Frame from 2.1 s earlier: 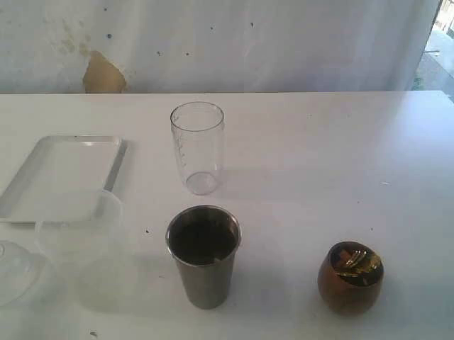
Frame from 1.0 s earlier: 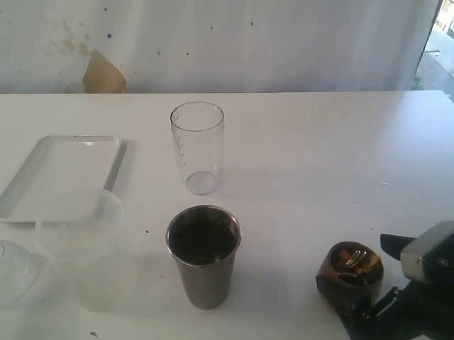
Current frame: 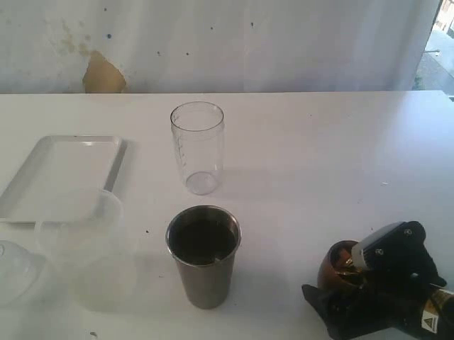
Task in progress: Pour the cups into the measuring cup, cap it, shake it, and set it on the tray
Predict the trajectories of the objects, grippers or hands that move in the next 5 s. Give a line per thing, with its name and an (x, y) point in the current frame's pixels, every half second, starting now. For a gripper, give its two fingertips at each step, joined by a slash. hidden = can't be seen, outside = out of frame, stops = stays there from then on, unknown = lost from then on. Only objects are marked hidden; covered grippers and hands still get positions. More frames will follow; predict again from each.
brown wooden cup: (350, 277) (336, 245) (301, 169) (256, 73) (224, 63) (218, 67) (217, 69) (214, 69) (210, 69) (206, 69) (201, 73)
gold coins: (355, 266) (342, 235) (306, 160) (257, 63) hidden hidden (201, 182) stops
small brown blocks: (350, 261) (338, 231) (301, 159) (252, 65) hidden hidden hidden hidden hidden hidden hidden
robot's right gripper: (309, 291)/(361, 257) (306, 286)/(344, 259) (298, 175)/(339, 162) (239, 65)/(277, 42) (210, 83)/(232, 45) (214, 86)/(229, 44) (220, 89)/(227, 45) (223, 89)/(222, 43) (221, 87)/(210, 43) (221, 87)/(203, 45) (222, 86)/(199, 47)

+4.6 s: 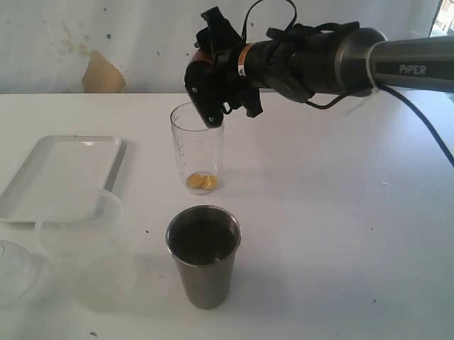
brown wooden cup: (205, 69) (200, 73) (195, 78) (194, 83) (191, 86) (186, 88) (189, 87) (196, 78) (200, 79) (189, 76) (191, 75)
small brown blocks: hidden hidden hidden (197, 98) (194, 102) (192, 122) (200, 177) stops
robot's right gripper: (220, 87)/(201, 46) (221, 86)/(198, 47) (213, 89)/(184, 54) (216, 85)/(181, 58) (203, 83)/(166, 59) (208, 86)/(170, 65) (215, 88)/(180, 60) (216, 90)/(189, 55) (221, 90)/(190, 58) (212, 78)/(175, 57) (213, 72)/(176, 48)

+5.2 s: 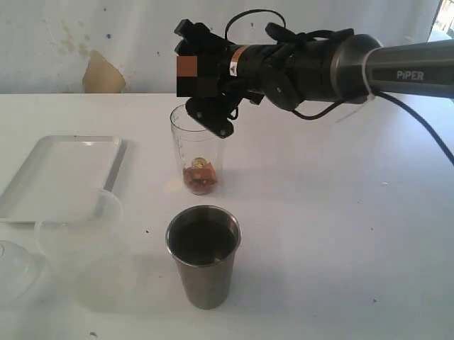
brown wooden cup: (194, 75) (193, 74) (193, 74) (184, 60) (185, 66) (193, 59) (210, 30) (214, 8) (175, 18) hidden hidden
robot's right gripper: (213, 77)/(181, 47) (213, 78)/(182, 47) (213, 78)/(182, 47) (203, 62)/(173, 29) (196, 67)/(162, 41) (200, 62)/(169, 34) (210, 40)/outside (191, 29)/outside (148, 37)/outside (190, 5)/outside (254, 26)/(299, 26)

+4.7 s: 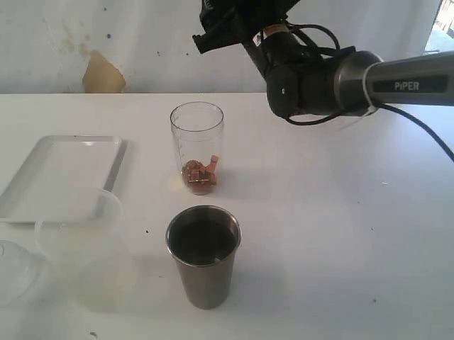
brown wooden cup: hidden hidden (310, 106) (310, 125) (306, 125) stops
robot's right gripper: (206, 0)/outside (282, 62)/(324, 67) (283, 118)/(321, 113) (296, 132)/(331, 121) (291, 144)/(326, 133) (291, 144)/(326, 133) (289, 140)/(325, 143) (277, 149)/(324, 148) (271, 145)/(320, 142) (259, 163)/(310, 158) (191, 130)/(231, 151)

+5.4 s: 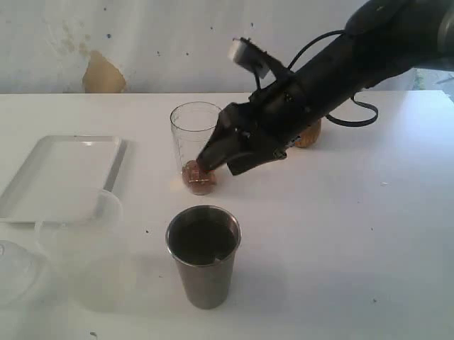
stainless steel cup: (204, 256) (204, 256) (204, 256) (204, 256) (204, 256) (204, 256) (204, 254) (205, 250) (217, 242) (245, 226) (274, 211)
robot's right gripper: (199, 167)/(229, 171) (218, 185)/(235, 180) (221, 210)/(250, 195) (219, 227)/(247, 213) (216, 238)/(244, 224) (210, 249)/(239, 235) (222, 249)/(229, 245) (225, 248)/(227, 246) (232, 230)/(235, 229) (276, 202)/(279, 201) (302, 196)/(305, 195)

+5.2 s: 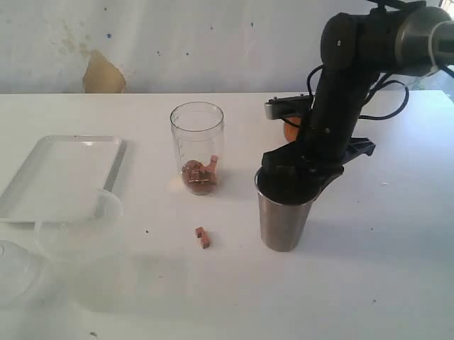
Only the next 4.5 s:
robot's right gripper: (302, 201)/(304, 200) (300, 203)/(307, 201) (280, 203)/(323, 194) (282, 165)/(325, 156) (306, 134)/(316, 132) (308, 143)/(332, 139) (297, 154)/(321, 150) (255, 146)/(277, 146) (172, 268)/(206, 252) (159, 260)/(190, 245)

